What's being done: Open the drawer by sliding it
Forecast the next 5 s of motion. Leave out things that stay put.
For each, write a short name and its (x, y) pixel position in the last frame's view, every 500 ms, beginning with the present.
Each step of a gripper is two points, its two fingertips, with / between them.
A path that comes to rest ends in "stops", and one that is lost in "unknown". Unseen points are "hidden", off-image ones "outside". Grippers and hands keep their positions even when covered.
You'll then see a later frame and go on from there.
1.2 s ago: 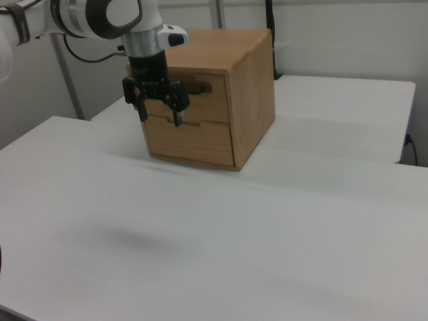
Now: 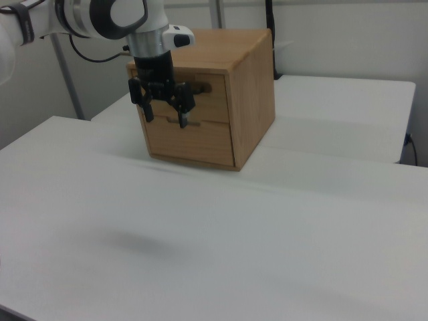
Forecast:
wooden drawer with black handle: (200, 84) (200, 84) (200, 84) (200, 84) (200, 84) (197, 87) (193, 91) (188, 95) (177, 105) (168, 114) (162, 119)
gripper: (183, 127)/(153, 122) (174, 121)/(157, 105) (153, 104)/(157, 80) (164, 98)/(168, 75) (176, 105)/(178, 90) (182, 102)/(183, 91) (180, 99)/(181, 94) (168, 111)/(169, 106) (150, 127)/(151, 122) (139, 140)/(140, 134) (120, 144)/(119, 117)

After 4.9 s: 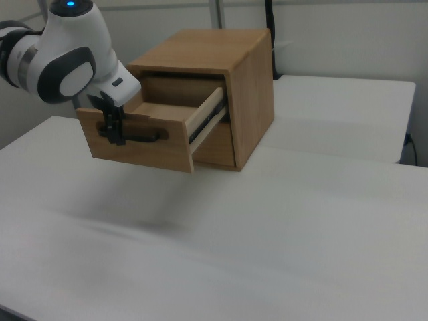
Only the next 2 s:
gripper: (123, 143)/(123, 120) (112, 144)/(101, 119) (121, 141)/(93, 131) (139, 133)/(108, 133) (147, 131)/(114, 131)

